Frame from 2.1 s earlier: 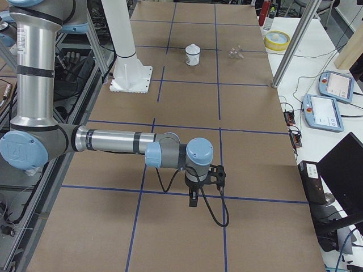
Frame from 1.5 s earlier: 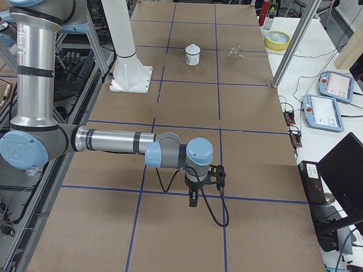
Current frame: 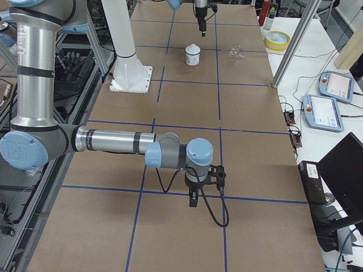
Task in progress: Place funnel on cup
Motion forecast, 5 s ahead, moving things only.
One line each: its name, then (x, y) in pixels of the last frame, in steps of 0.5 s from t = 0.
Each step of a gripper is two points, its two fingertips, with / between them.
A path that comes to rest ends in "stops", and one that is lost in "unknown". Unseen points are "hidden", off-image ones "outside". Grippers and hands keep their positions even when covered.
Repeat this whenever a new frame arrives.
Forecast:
white cup lid with knob: (193, 49) (193, 49) (193, 49) (193, 49) (193, 48) (193, 48) (192, 42) (190, 34) (186, 39) (181, 45) (178, 50)
robot's left gripper: (200, 33)/(202, 38) (193, 42)/(196, 49) (192, 44)/(195, 50) (192, 44)/(194, 50) (192, 45)/(193, 50) (192, 47)/(192, 50) (192, 41)/(193, 43) (187, 27)/(188, 29) (184, 38)/(184, 40) (178, 45)/(178, 47) (177, 47)/(177, 49)

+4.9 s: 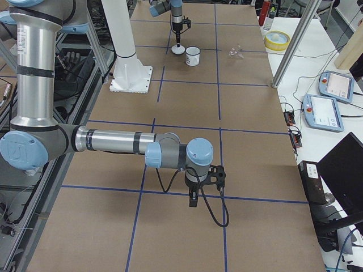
clear funnel: (235, 53) (235, 53) (235, 53) (235, 53) (235, 53) (235, 53) (235, 53) (237, 50) (238, 47) (226, 34) (213, 25)
robot's left gripper: (177, 47)/(177, 49) (178, 44)/(178, 49) (191, 34)/(194, 38) (208, 34)/(216, 33) (225, 45)/(234, 42) (232, 49)/(241, 45) (236, 50)/(243, 46) (241, 48)/(241, 48) (241, 44)/(242, 44) (235, 34)/(235, 34) (212, 19)/(213, 19)

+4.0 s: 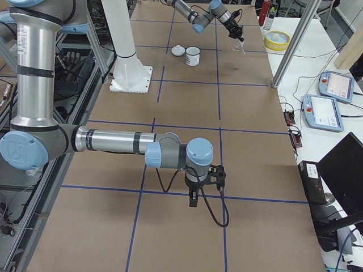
clear funnel: (238, 46) (224, 33) (213, 25) (206, 32) (199, 38) (194, 44) (193, 47) stops
robot's left gripper: (241, 43)/(241, 43) (234, 33)/(234, 32) (209, 19)/(210, 19) (191, 31)/(192, 31) (196, 41)/(196, 42) (199, 50)/(200, 50) (198, 53)/(198, 53) (197, 53)/(197, 54) (195, 54)/(195, 55) (193, 50)/(197, 55) (196, 33)/(199, 39)

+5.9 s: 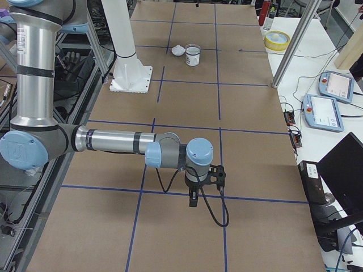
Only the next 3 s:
robot's left gripper: (198, 4)/(196, 9) outside stops

